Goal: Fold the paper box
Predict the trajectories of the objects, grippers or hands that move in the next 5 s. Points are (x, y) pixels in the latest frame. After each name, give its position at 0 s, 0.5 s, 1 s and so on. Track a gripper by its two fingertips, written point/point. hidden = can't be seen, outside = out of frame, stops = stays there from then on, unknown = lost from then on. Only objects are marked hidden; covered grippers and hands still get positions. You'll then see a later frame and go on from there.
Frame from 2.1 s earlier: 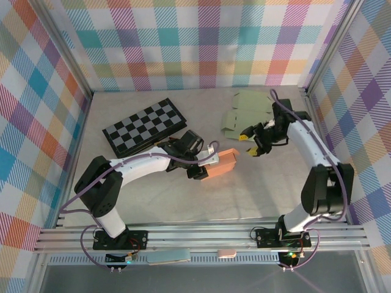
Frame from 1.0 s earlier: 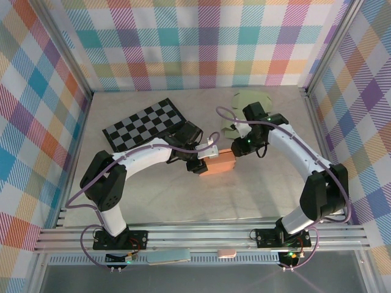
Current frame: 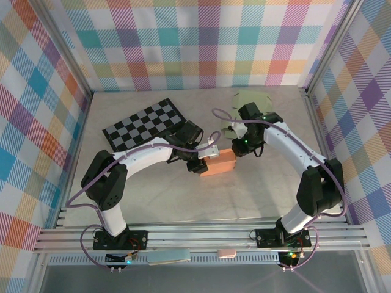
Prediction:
robot's left gripper: (204, 159)/(206, 168) (204, 159)/(206, 168) (204, 159)/(206, 168) (203, 154)/(207, 164) (200, 147)/(207, 158) (190, 148)/(196, 152) (187, 155)/(194, 158) (187, 156)/(194, 159) (189, 154)/(194, 156) (193, 155)/(193, 155) (194, 157)/(194, 157)
robot's right gripper: (236, 153)/(238, 152) (235, 151)/(235, 151) (234, 153)/(234, 153) (234, 155)/(234, 155) (233, 155)/(233, 155) stops

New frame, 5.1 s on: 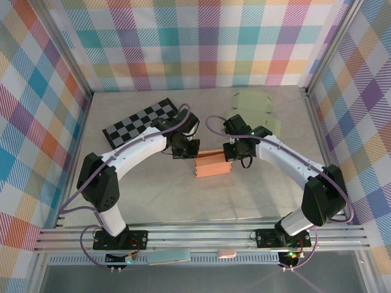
orange paper box: (213, 163) (214, 163) (215, 164) (217, 168) (219, 173) (221, 174) (222, 177) (224, 179) (224, 179) stops
robot's left gripper: (194, 157)/(194, 157) (195, 158)/(195, 158) (197, 159)/(197, 159) (198, 161)/(198, 161) (199, 166)/(199, 166) (201, 166)/(201, 166) (203, 167)/(203, 167) (206, 170)/(206, 170) (206, 171)/(206, 171) (206, 172)/(206, 172) (203, 174)/(208, 175)
robot's right gripper: (231, 155)/(231, 155) (231, 154)/(231, 154) (232, 154)/(232, 154) (233, 156)/(233, 156) (234, 160)/(236, 159) (232, 157)/(242, 160) (220, 158)/(227, 173) (221, 161)/(225, 179) (222, 165)/(225, 180) (223, 167)/(225, 178) (223, 166)/(226, 176)

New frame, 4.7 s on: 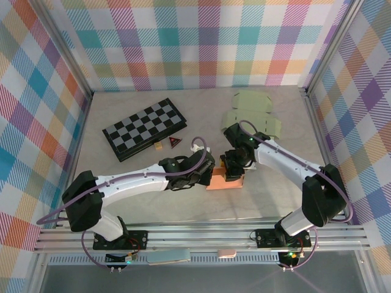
robot's left gripper: (206, 173)/(206, 173) (199, 170)/(208, 171) (202, 170)/(208, 164) (205, 173)/(210, 168) (206, 174)/(209, 170) stops
robot's right gripper: (223, 167)/(226, 177) (224, 165)/(227, 175) (224, 165)/(227, 175) (223, 165)/(227, 174) (224, 165)/(227, 175) (224, 163)/(228, 175) (227, 148)/(234, 164) (244, 155)/(250, 166) (245, 168)/(250, 175) stops

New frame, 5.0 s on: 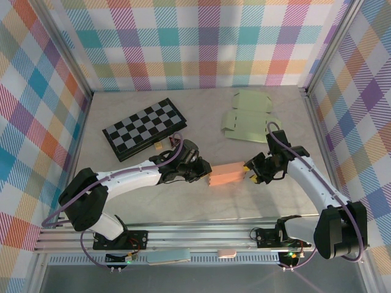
orange paper box: (227, 173) (228, 174) (228, 174) (229, 174) (228, 174) (228, 174) (222, 165) (214, 150) (206, 135) (203, 130) (204, 131)
robot's left gripper: (208, 173)/(210, 172) (208, 173)/(211, 172) (203, 175)/(209, 173) (208, 177)/(211, 176) (207, 169)/(213, 167) (190, 145)/(196, 142) (177, 151)/(183, 148) (166, 154)/(172, 151) (162, 156)/(167, 153) (167, 155)/(173, 152) (184, 150)/(190, 147)
robot's right gripper: (246, 170)/(250, 177) (247, 168)/(251, 175) (246, 169)/(250, 176) (246, 169)/(250, 176) (238, 163)/(246, 179) (229, 161)/(235, 178) (221, 160)/(226, 172) (208, 136)/(210, 144) (203, 123)/(206, 132) (205, 130)/(210, 143) (258, 122)/(260, 135)

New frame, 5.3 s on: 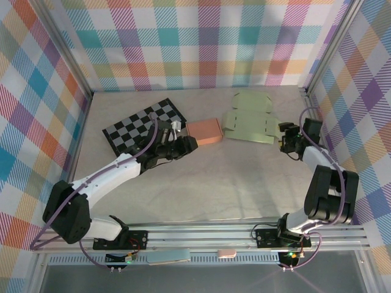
green flat box blank: (251, 118) (251, 118) (251, 118) (249, 115) (250, 113) (250, 117) (248, 119) (249, 119) (250, 120) (249, 122) (236, 143)
robot's left gripper: (192, 148)/(197, 145) (199, 145)/(204, 142) (200, 143)/(205, 140) (199, 144)/(204, 141) (201, 140)/(208, 138) (219, 132)/(227, 129) (228, 138)/(238, 147) (226, 131)/(234, 144) (238, 134)/(238, 135) (236, 122)/(236, 122) (214, 149)/(214, 150)
robot's right gripper: (278, 128)/(278, 140) (278, 128)/(276, 139) (277, 128)/(274, 137) (275, 131)/(275, 131) (279, 118)/(279, 118) (279, 122)/(279, 122) (281, 120)/(281, 120) (280, 121)/(280, 121) (290, 98)/(289, 106) (323, 55)/(322, 73) (282, 94)/(285, 109)

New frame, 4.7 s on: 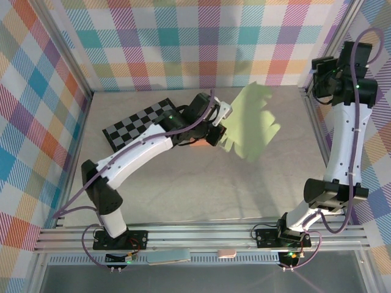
green flat box blank: (249, 123) (236, 148) (236, 154) (236, 158) (237, 161) (236, 163) (236, 164) (236, 165) stops
robot's left gripper: (221, 132)/(222, 132) (212, 151)/(213, 151) (213, 149)/(213, 150) (210, 143)/(217, 151) (201, 143)/(217, 149) (198, 147)/(210, 151) (202, 153)/(202, 153) (203, 154)/(203, 154) (203, 154)/(203, 154) (203, 154)/(203, 154) (194, 148)/(203, 150)
robot's right gripper: (314, 66)/(315, 82) (256, 111)/(260, 125) (233, 118)/(238, 128) (233, 130)/(233, 130) (241, 134)/(241, 134) (240, 134)/(240, 134) (238, 134)/(238, 134) (230, 129)/(234, 140) (229, 136)/(231, 141) (230, 139)/(231, 143) (231, 141)/(231, 141)

